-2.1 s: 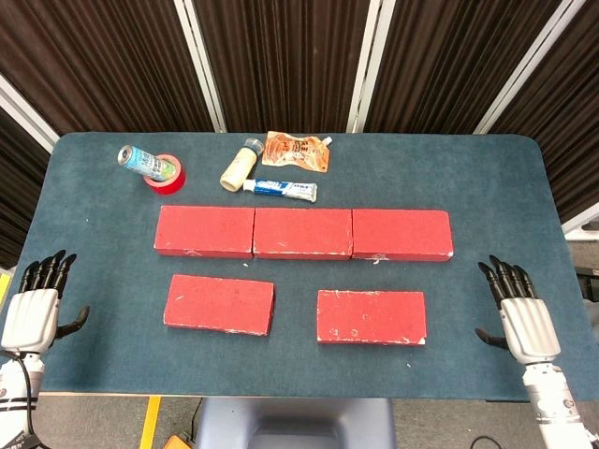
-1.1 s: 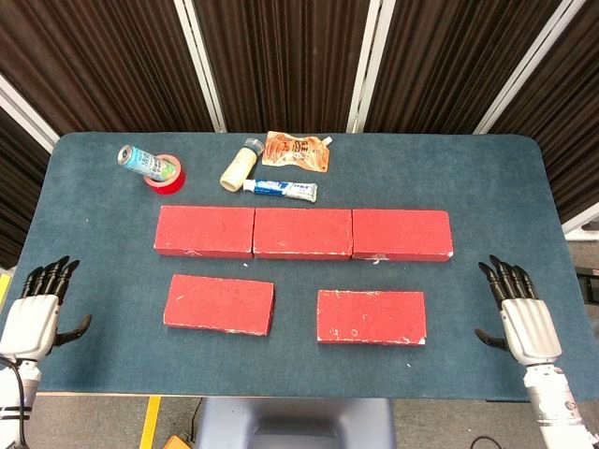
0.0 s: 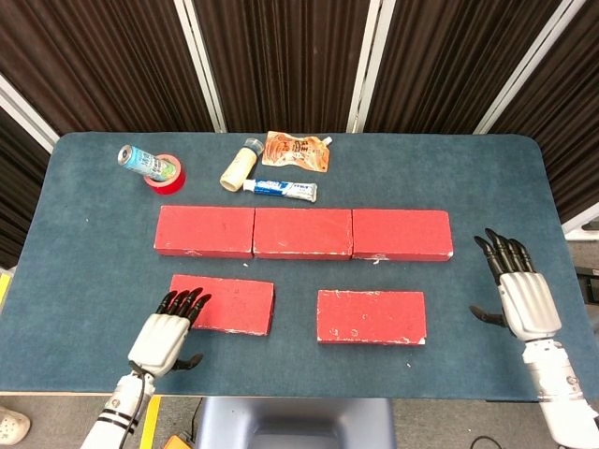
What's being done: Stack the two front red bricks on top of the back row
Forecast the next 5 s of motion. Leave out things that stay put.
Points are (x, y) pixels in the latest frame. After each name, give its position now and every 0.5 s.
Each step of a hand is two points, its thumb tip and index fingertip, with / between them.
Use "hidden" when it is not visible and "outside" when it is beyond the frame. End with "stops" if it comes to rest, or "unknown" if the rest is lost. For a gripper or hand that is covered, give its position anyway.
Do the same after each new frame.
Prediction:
red brick: (219, 305) (219, 305) (219, 305) (219, 305) (217, 303) (216, 301) (217, 300) (213, 298) (206, 297) (200, 296) (191, 288)
left robot hand: (201, 355)/(211, 295) (229, 347)/(238, 287) (242, 336)/(253, 279) (241, 330)/(253, 275) (230, 332)/(241, 277) (223, 330)/(237, 276) (223, 328)/(237, 274) (220, 326)/(234, 271) (215, 325)/(227, 270) (209, 323)/(219, 269) (197, 317)/(204, 259)
right robot hand: (470, 306)/(474, 237) (469, 308)/(472, 239) (468, 311)/(471, 240) (468, 311)/(470, 240) (468, 311)/(470, 240) (467, 311)/(468, 241) (467, 312)/(468, 243) (466, 313)/(466, 245) stops

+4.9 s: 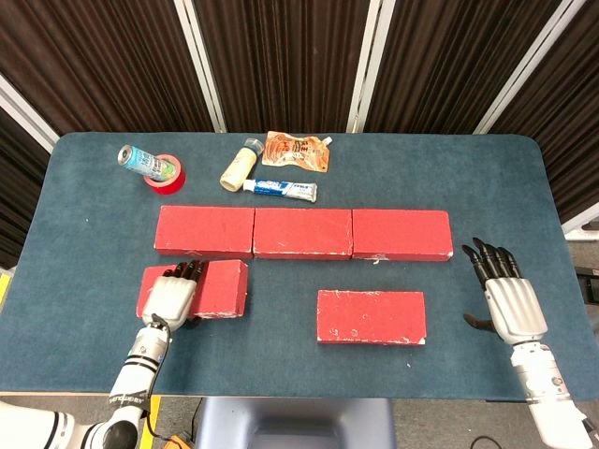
red brick: (193, 291) (182, 277) (215, 256) (245, 239) (251, 228) stops
left robot hand: (199, 319)/(206, 262) (190, 307)/(197, 247) (221, 287)/(236, 227) (252, 269)/(267, 212) (259, 256)/(272, 201) (261, 252)/(272, 199) (263, 252)/(275, 202) (255, 259)/(266, 207) (232, 271)/(244, 214) (158, 268)/(156, 215) (109, 293)/(104, 239)
right robot hand: (463, 314)/(462, 246) (466, 313)/(466, 244) (469, 308)/(470, 239) (475, 299)/(481, 228) (475, 299)/(479, 228) (475, 299)/(479, 229) (473, 300)/(477, 230) (473, 300)/(476, 230) (475, 299)/(478, 230) (466, 308)/(467, 239) (457, 345)/(453, 276)

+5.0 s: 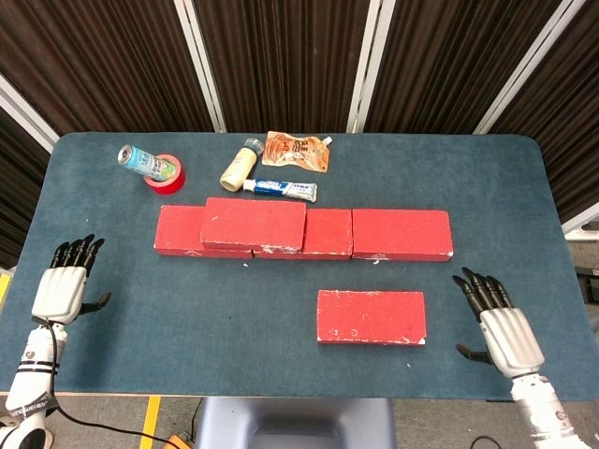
red brick with white scuffs: (371, 317) (371, 317) (371, 317) (371, 317) (371, 317) (371, 317) (370, 318) (372, 311) (380, 284) (387, 239) (365, 212)
left robot hand: (109, 293)/(104, 239) (115, 296)/(113, 243) (113, 299)/(111, 248) (109, 301)/(107, 249) (110, 302)/(108, 250) (108, 302)/(105, 250) (109, 302)/(105, 250) (107, 303)/(104, 252) (107, 304)/(103, 253) (116, 300)/(113, 250) (122, 299)/(118, 250)
right robot hand: (457, 345)/(453, 276) (429, 354)/(420, 286) (394, 346)/(378, 280) (378, 352)/(359, 288) (376, 348)/(357, 286) (375, 348)/(354, 287) (372, 349)/(352, 287) (373, 340)/(354, 278) (381, 316)/(366, 250) (385, 271)/(373, 204) (364, 240)/(348, 176)

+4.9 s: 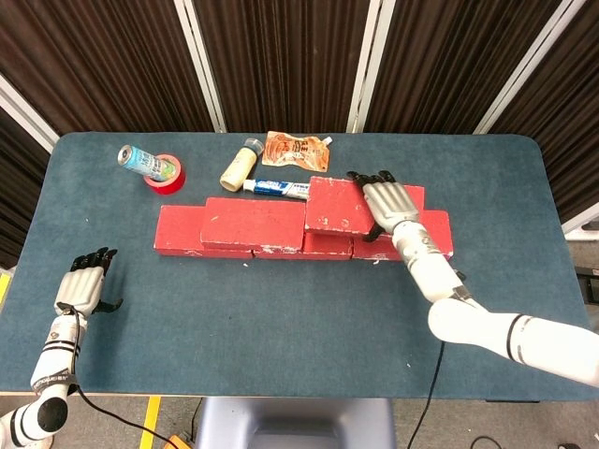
red brick with white scuffs: (364, 210) (367, 220) (361, 224) (353, 226) (352, 227) (349, 227) stops
right robot hand: (363, 239)/(347, 173) (367, 247)/(349, 186) (361, 251)/(343, 192) (355, 252)/(336, 194) (354, 253)/(334, 195) (352, 254)/(331, 196) (351, 254)/(330, 197) (352, 253)/(331, 196) (351, 253)/(330, 196) (349, 253)/(329, 196) (353, 254)/(335, 195)

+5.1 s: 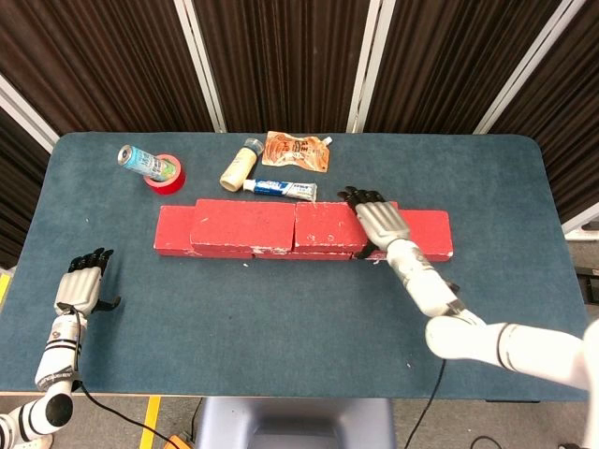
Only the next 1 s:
left robot hand: (120, 297)/(113, 250) (113, 280)/(101, 230) (94, 290)/(78, 240)
right robot hand: (356, 255)/(338, 194) (446, 289)/(449, 221) (464, 328)/(469, 265)

